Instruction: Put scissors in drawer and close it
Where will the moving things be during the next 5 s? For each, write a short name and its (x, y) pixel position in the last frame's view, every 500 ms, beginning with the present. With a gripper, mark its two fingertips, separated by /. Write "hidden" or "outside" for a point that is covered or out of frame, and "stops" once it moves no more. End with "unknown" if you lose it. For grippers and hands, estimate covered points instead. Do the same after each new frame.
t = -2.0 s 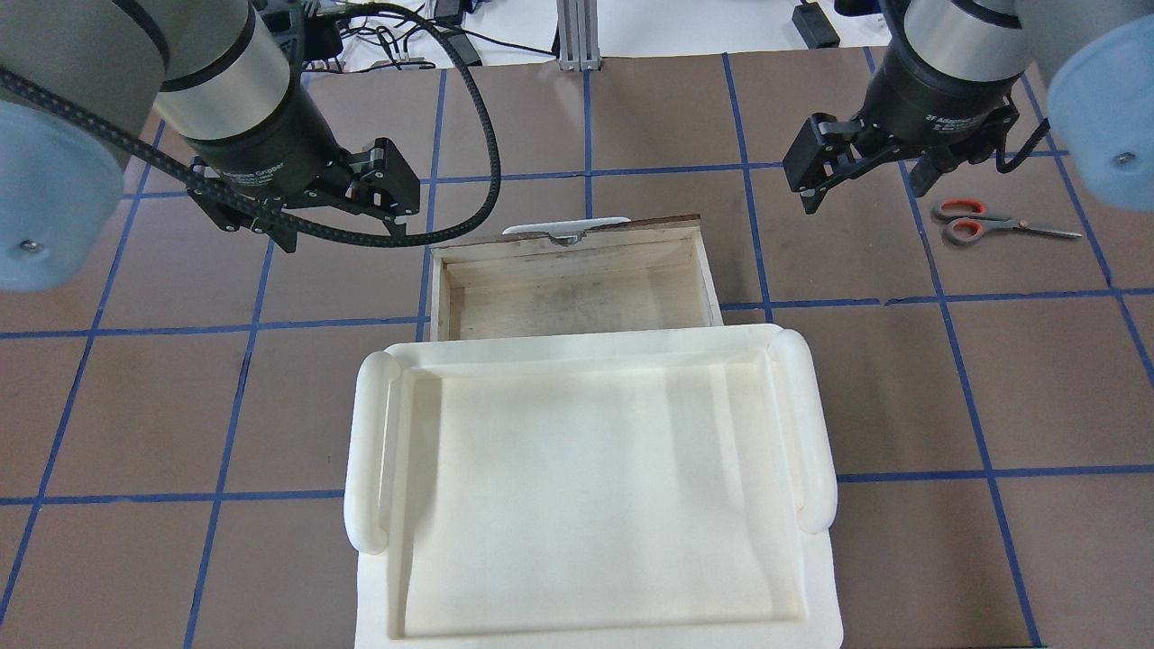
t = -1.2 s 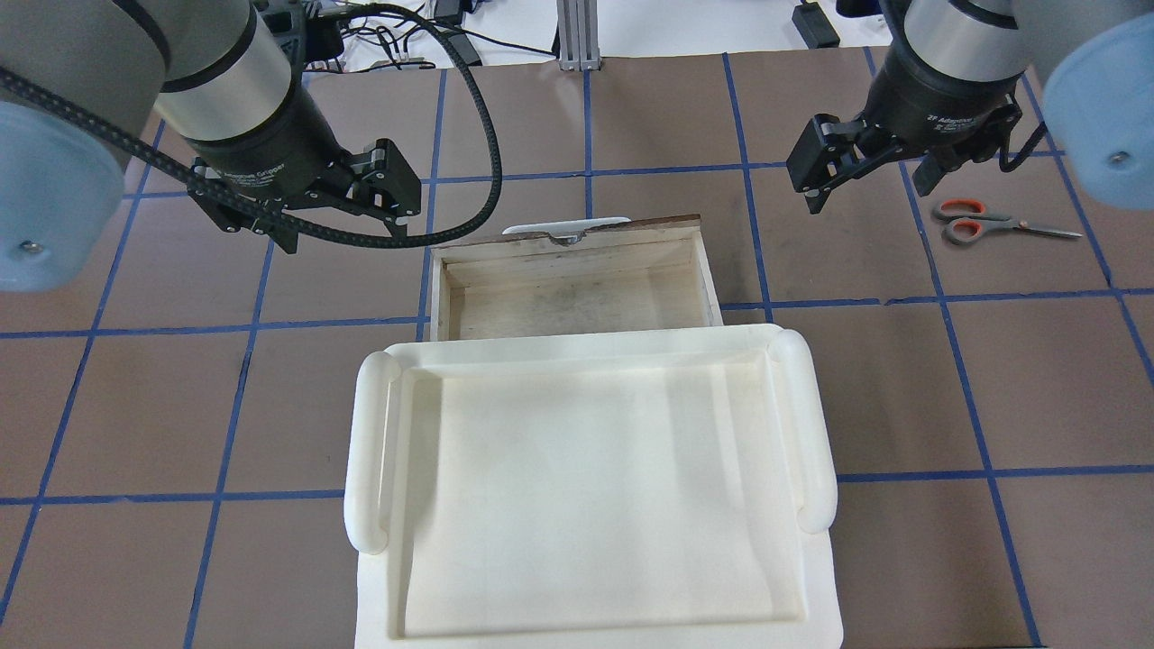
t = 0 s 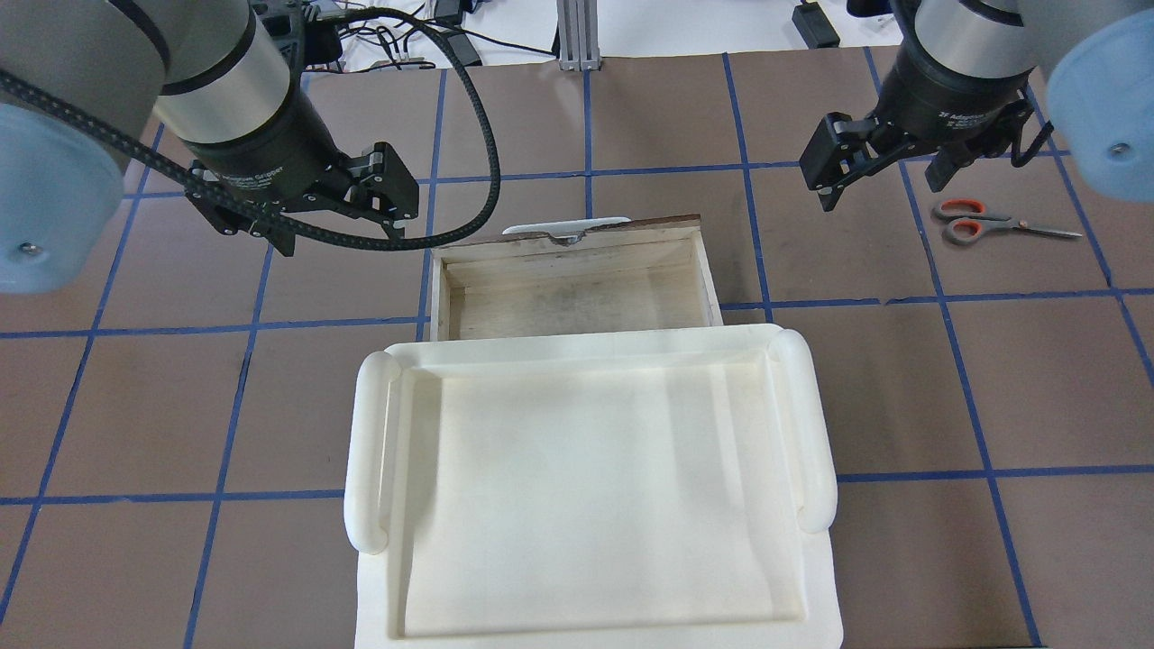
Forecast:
orange and grey scissors: (1003, 222) (1003, 222) (1003, 222) (1003, 222) (1003, 222) (1003, 222) (1003, 222) (1003, 222) (1006, 222) (1015, 215) (997, 180)
robot's right gripper: (831, 202)/(927, 181) (878, 191)/(945, 143) (909, 188)/(940, 127) (958, 197)/(966, 139) (986, 206)/(982, 148) (1014, 222)/(1005, 166) (1016, 229)/(1008, 175) (1011, 239)/(1003, 190) (1010, 232)/(1006, 210) (1023, 222)/(1019, 202) (1013, 180)/(1008, 159)

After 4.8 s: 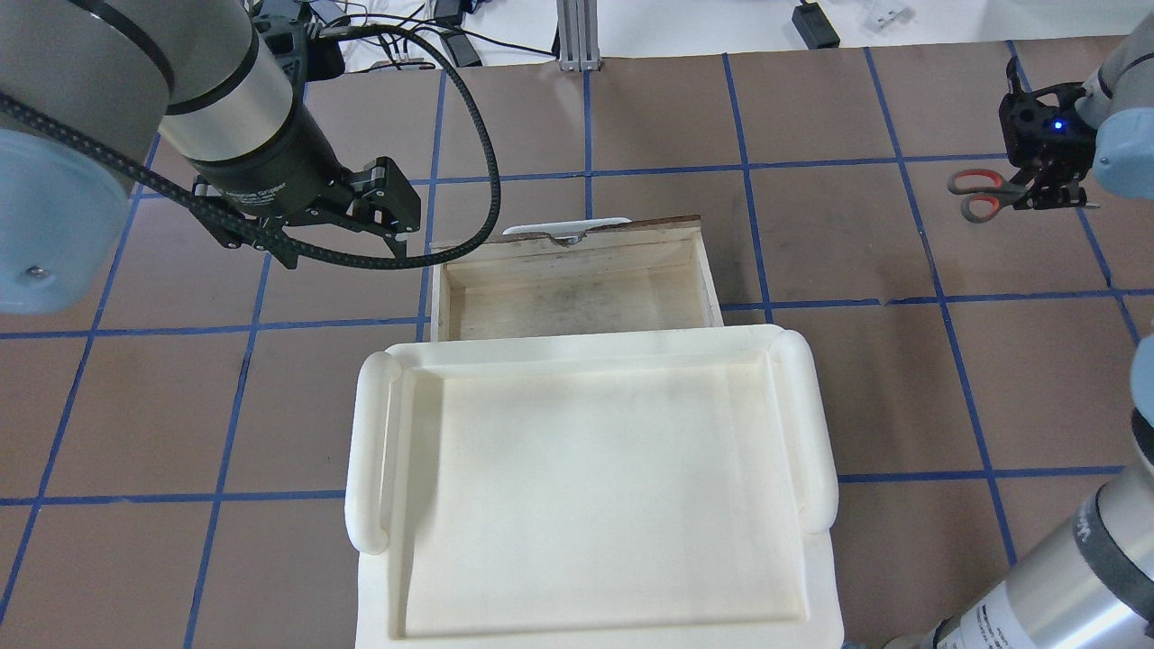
orange and grey scissors: (1019, 197) (971, 160) (858, 176) (738, 197) (644, 234) (587, 286) (583, 302) stops
robot's left gripper: (299, 258)/(399, 248) (299, 258)/(399, 248) (299, 258)/(399, 248) (299, 258)/(399, 248) (299, 258)/(399, 248) (299, 258)/(399, 249) (299, 259)/(399, 250) (299, 258)/(399, 249) (303, 260)/(401, 250) (329, 235)/(422, 225) (400, 208)/(483, 197)
robot's right gripper: (1024, 199)/(1020, 179) (980, 165)/(974, 143) (874, 158)/(868, 135) (738, 194)/(732, 170) (657, 241)/(651, 217) (603, 289)/(596, 266) (593, 307)/(586, 285) (591, 308)/(581, 270) (595, 279)/(599, 207) (624, 203)/(681, 146) (727, 171)/(806, 134)

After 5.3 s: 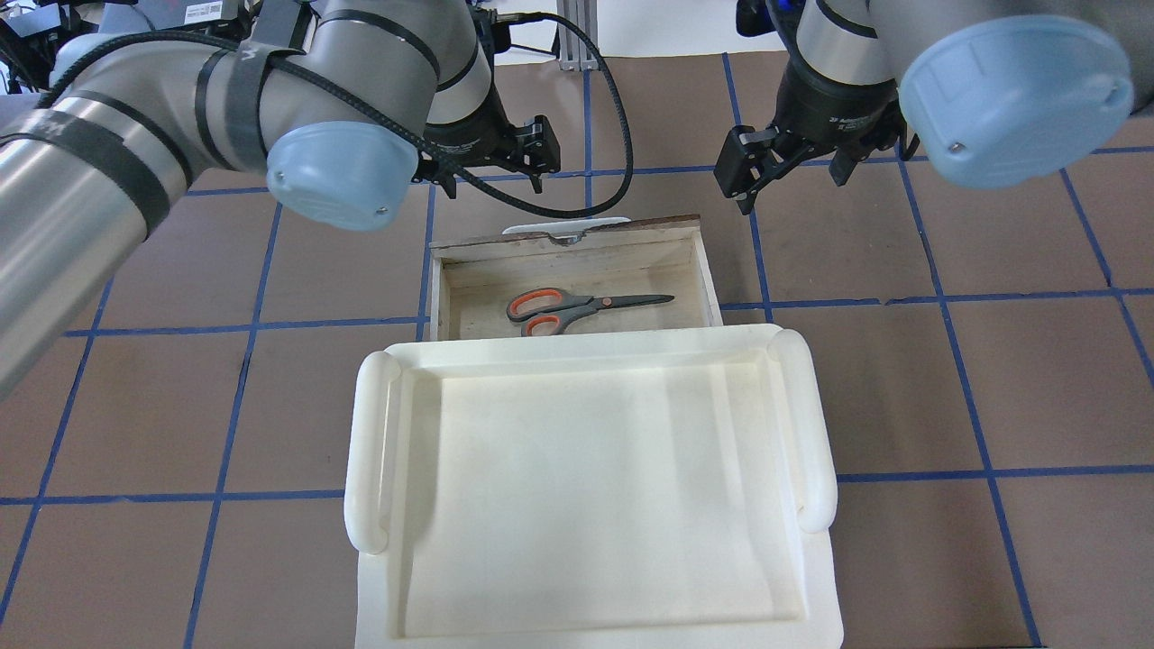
orange and grey scissors: (586, 310) (586, 310) (586, 310) (586, 310) (586, 310) (587, 311) (588, 315) (589, 326) (590, 334) hidden hidden
wooden drawer with white handle: (575, 297) (575, 297) (575, 297) (575, 297) (575, 297) (575, 298) (575, 303) (576, 316) (576, 332) (575, 356) (578, 388)
robot's left gripper: (454, 190)/(532, 184) (523, 175)/(595, 167) (539, 195)/(605, 189) (541, 212)/(605, 207) (540, 223)/(603, 219) (541, 239)/(603, 234) (541, 242)/(604, 237) (545, 250)/(610, 244) (542, 264)/(610, 257) (539, 290)/(607, 284) (537, 317)/(607, 313)
robot's right gripper: (746, 204)/(833, 177) (754, 209)/(846, 189) (795, 194)/(891, 179) (807, 192)/(906, 177) (811, 193)/(911, 178) (815, 196)/(912, 171) (811, 190)/(914, 183) (812, 200)/(915, 196) stops

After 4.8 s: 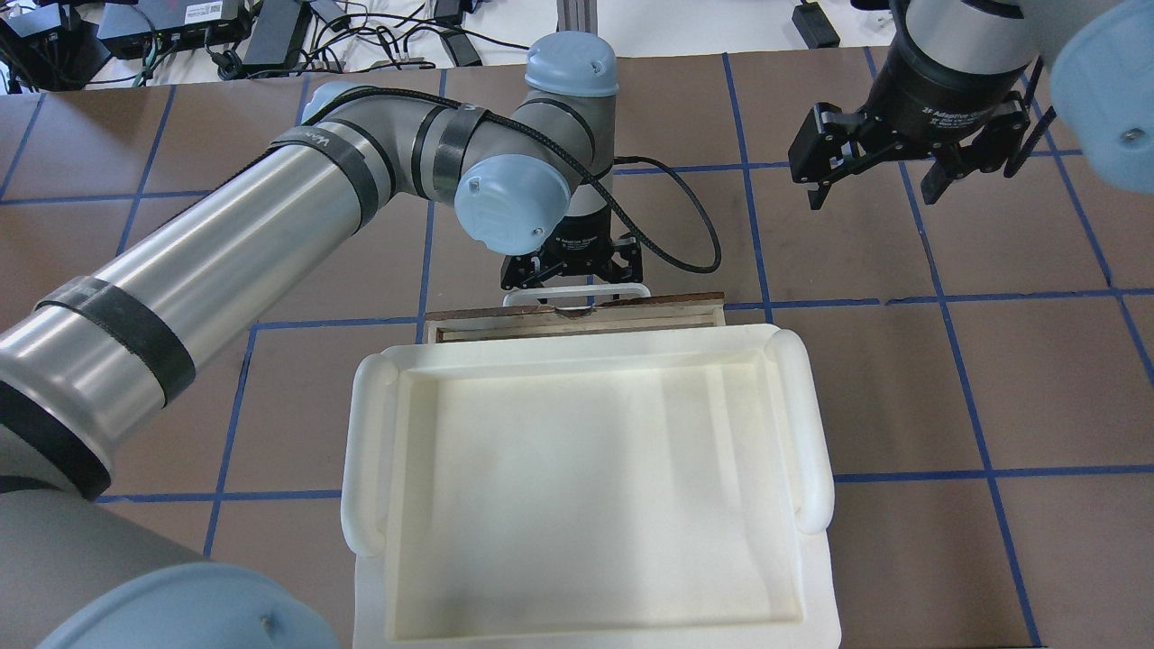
wooden drawer with white handle: (577, 373) (580, 406) hidden hidden hidden hidden hidden hidden hidden hidden hidden
robot's left gripper: (540, 305)/(609, 300) (536, 337)/(608, 335) (544, 368)/(618, 368) (542, 364)/(616, 362) (528, 296)/(605, 295) (513, 249)/(599, 244) (485, 255)/(581, 244) (362, 242)/(464, 222) (295, 240)/(396, 234) (289, 202)/(387, 197) (286, 197)/(386, 193)

